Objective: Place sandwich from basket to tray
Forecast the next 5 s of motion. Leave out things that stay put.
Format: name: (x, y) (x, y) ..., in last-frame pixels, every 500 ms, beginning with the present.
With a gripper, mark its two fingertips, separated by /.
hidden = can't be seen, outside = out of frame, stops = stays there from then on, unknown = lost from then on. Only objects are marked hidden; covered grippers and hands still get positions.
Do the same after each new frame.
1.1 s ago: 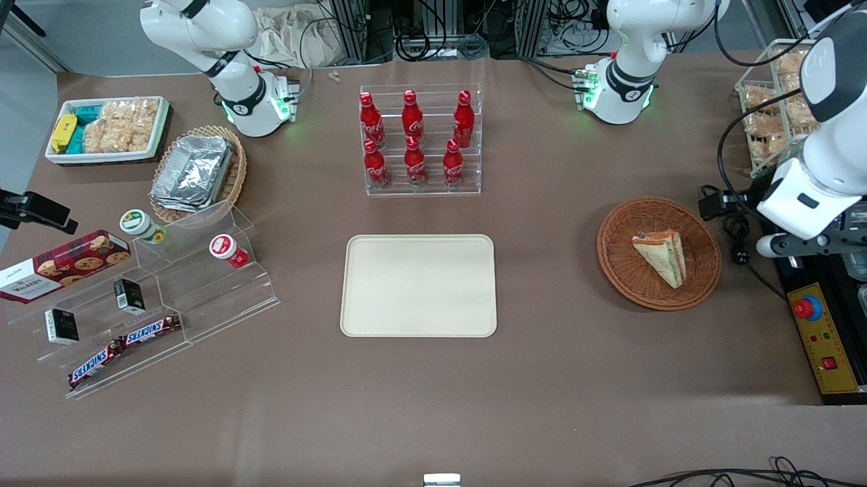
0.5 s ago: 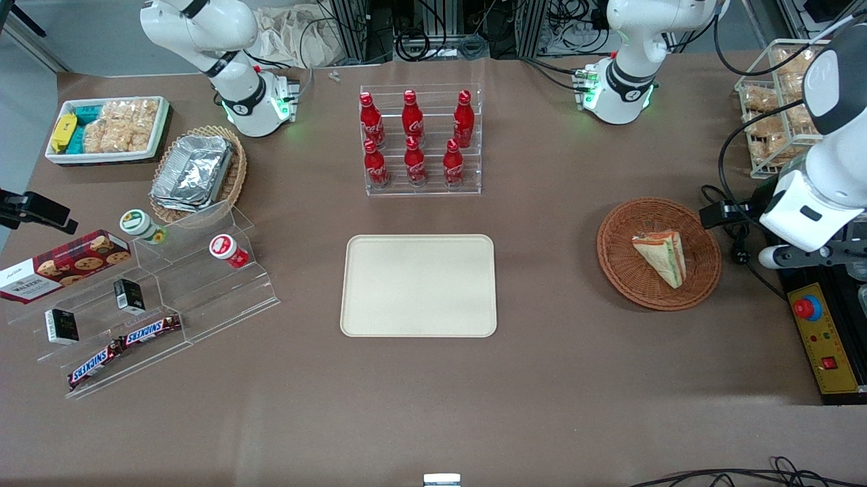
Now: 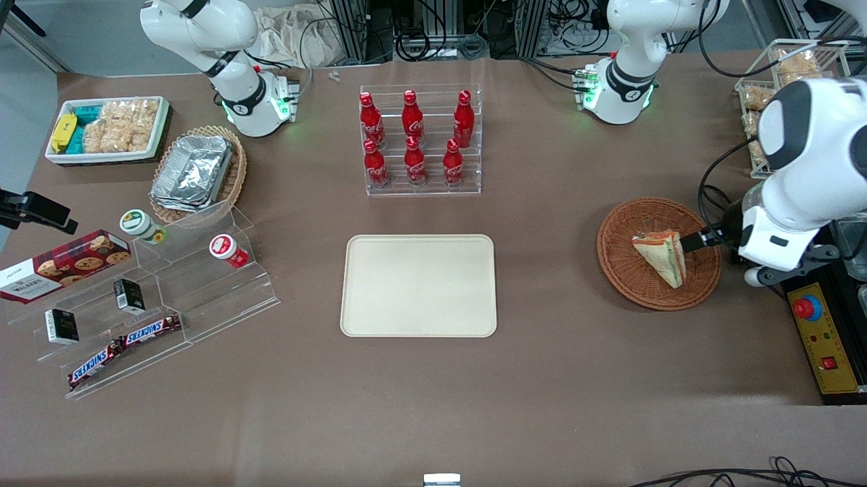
gripper: (689, 252)/(732, 235) (671, 257)/(702, 235) (663, 263)/(688, 237) (662, 258)/(688, 234) (660, 264)/(684, 239) (663, 261)/(673, 250) (663, 259)/(671, 252) (617, 259)/(624, 255) (504, 268)/(511, 266) (468, 276)/(474, 275) (459, 293)/(480, 289)

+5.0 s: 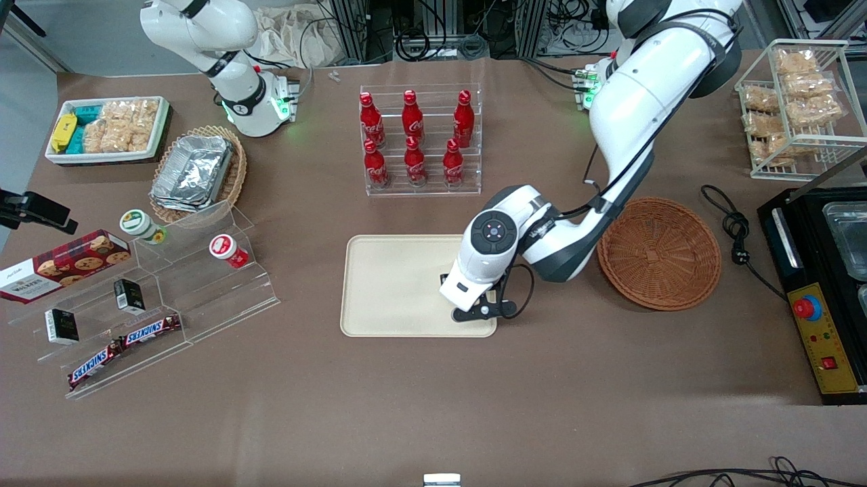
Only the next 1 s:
gripper: (459, 294)/(482, 290) (523, 280)/(568, 269) (667, 236)/(717, 231)

